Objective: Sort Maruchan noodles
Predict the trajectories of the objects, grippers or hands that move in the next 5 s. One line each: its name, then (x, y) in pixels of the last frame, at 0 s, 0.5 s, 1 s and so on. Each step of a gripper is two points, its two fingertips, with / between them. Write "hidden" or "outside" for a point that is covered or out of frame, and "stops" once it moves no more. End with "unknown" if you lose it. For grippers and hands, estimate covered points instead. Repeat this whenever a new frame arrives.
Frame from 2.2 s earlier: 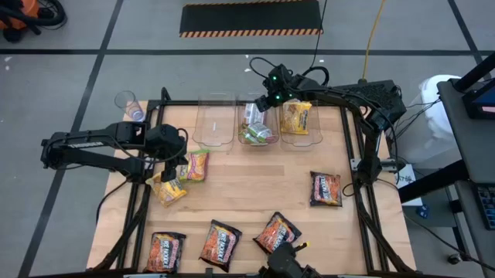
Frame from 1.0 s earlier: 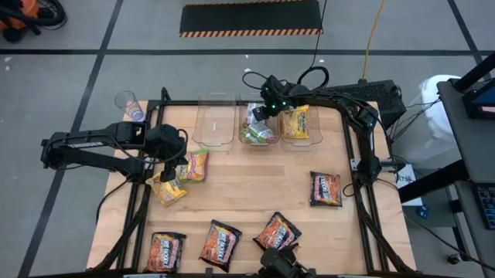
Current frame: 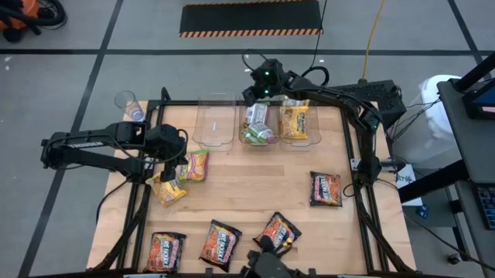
robot's right gripper: (242, 93)/(243, 91) (255, 111)/(257, 109) (251, 116)/(253, 115) (251, 122)/(252, 121) (254, 118)/(256, 116) (255, 114)/(255, 114) (250, 102)/(250, 102) (258, 107)/(259, 106) (260, 107)/(264, 105) (264, 111)/(268, 109) (270, 115)/(274, 113)

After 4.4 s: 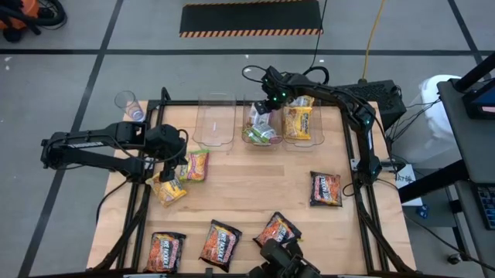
robot's left gripper: (187, 163)/(187, 164) (187, 163)/(187, 164) (187, 163)/(187, 164) (187, 163)/(187, 164) (187, 163)/(187, 164) (187, 163)/(186, 164) (186, 163)/(186, 165) (186, 163)/(186, 165) (192, 161)/(192, 162) (197, 159)/(197, 160) (194, 162)/(194, 163)
robot's right gripper: (263, 111)/(268, 109) (268, 114)/(273, 112) (269, 116)/(273, 114) (264, 119)/(269, 118) (249, 117)/(253, 116) (250, 121)/(254, 120) (247, 117)/(251, 115) (238, 101)/(240, 97) (277, 111)/(279, 103) (310, 145)/(311, 138) (298, 163)/(299, 157)

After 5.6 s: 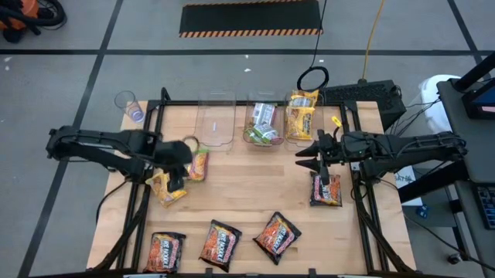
robot's left gripper: (188, 175)/(188, 176) (186, 188)/(186, 190) (193, 212)/(193, 213) (203, 212)/(203, 213) (206, 207)/(206, 210) (210, 216)/(210, 221) (213, 222)/(212, 226) (217, 218)/(216, 222) (214, 219)/(213, 223) (208, 226)/(206, 230) (206, 230)/(204, 234)

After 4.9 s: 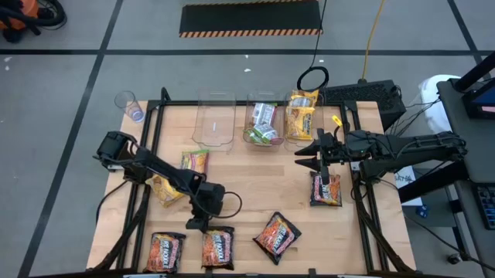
black and orange noodle packet: (218, 248) (217, 247) (224, 237) (230, 227) (233, 209) (236, 190) (237, 171) (232, 148) (228, 117) (220, 102) (220, 105)
robot's left gripper: (206, 229)/(204, 234) (206, 231)/(205, 233) (208, 230)/(208, 230) (218, 217)/(218, 217) (224, 208)/(224, 208) (234, 197)/(234, 197) (234, 170)/(234, 170) (232, 141)/(232, 141) (226, 105)/(226, 105) (212, 90)/(212, 90) (220, 100)/(220, 100)

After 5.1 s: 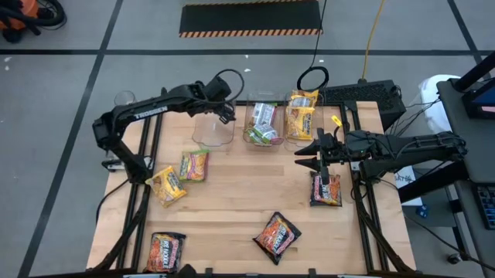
robot's left gripper: (220, 101)/(220, 101) (217, 99)/(217, 99) (212, 96)/(212, 96) (221, 103)/(221, 103) (225, 99)/(225, 100) (225, 99)/(226, 100) (227, 97)/(228, 98) (229, 93)/(230, 94) (235, 90)/(236, 91) (238, 100)/(238, 101) (224, 149)/(224, 150)

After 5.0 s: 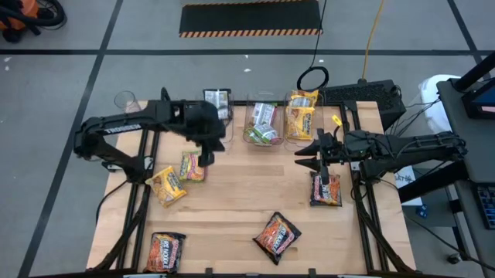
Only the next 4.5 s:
robot's left gripper: (224, 149)/(224, 150) (240, 171)/(240, 172) (231, 194)/(231, 196) (233, 201)/(232, 203) (235, 206)/(234, 207) (241, 209)/(241, 211) (243, 211)/(243, 211) (245, 208)/(244, 212) (241, 219)/(238, 223) (255, 213)/(251, 217)
robot's right gripper: (295, 161)/(295, 154) (295, 161)/(295, 154) (295, 161)/(295, 155) (296, 168)/(295, 162) stops

